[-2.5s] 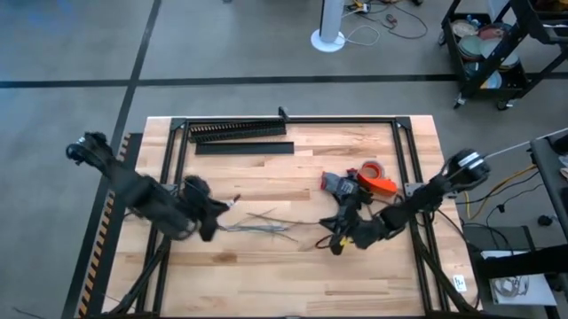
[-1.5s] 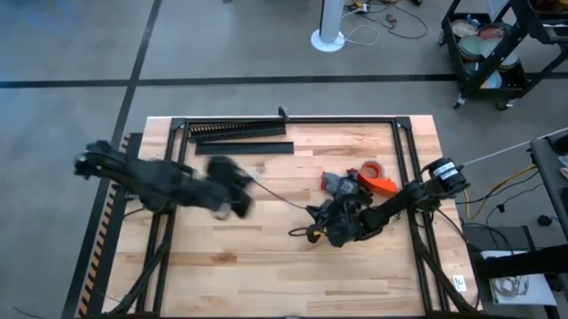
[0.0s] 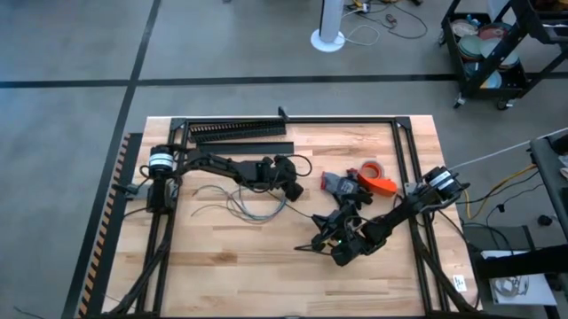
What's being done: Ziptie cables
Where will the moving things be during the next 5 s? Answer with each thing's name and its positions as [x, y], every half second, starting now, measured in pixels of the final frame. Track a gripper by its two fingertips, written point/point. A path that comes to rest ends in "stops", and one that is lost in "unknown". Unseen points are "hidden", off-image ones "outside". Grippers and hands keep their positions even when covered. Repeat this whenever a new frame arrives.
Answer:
left gripper: [287, 187]/[292, 188] [278, 190]/[282, 192] [270, 192]/[272, 196] [261, 195]/[263, 200] [270, 190]/[270, 198] [266, 185]/[266, 194] [263, 184]/[263, 192] [266, 183]/[266, 191] [269, 189]/[269, 197] [273, 195]/[270, 204] [275, 199]/[271, 208]

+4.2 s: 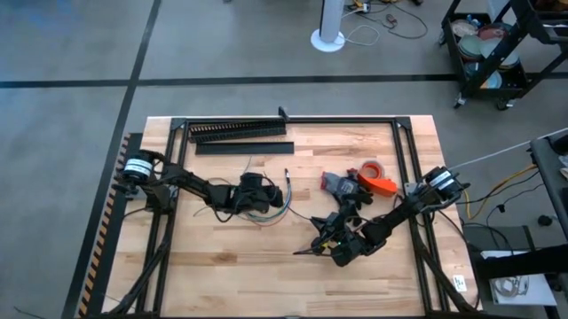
black zip tie: [285, 205] [282, 202] [282, 202] [283, 205] [281, 204] [276, 199] [273, 194] [271, 193] [271, 193] [275, 195] [281, 193]
left gripper: [271, 192]/[270, 200] [274, 197]/[270, 206] [275, 199]/[271, 208] [276, 198]/[272, 211] [277, 194]/[275, 210] [275, 191]/[276, 205] [271, 193]/[274, 204] [271, 195]/[274, 203] [271, 196]/[274, 202] [275, 200]/[278, 205] [280, 199]/[283, 205]
right gripper: [309, 220]/[311, 217] [309, 220]/[311, 217] [309, 220]/[311, 217] [308, 220]/[310, 217] [304, 215]/[305, 212] [295, 209]/[297, 206] [288, 205]/[290, 202] [284, 202]/[286, 200] [284, 203]/[286, 201] [289, 206]/[291, 204] [291, 208]/[293, 205]

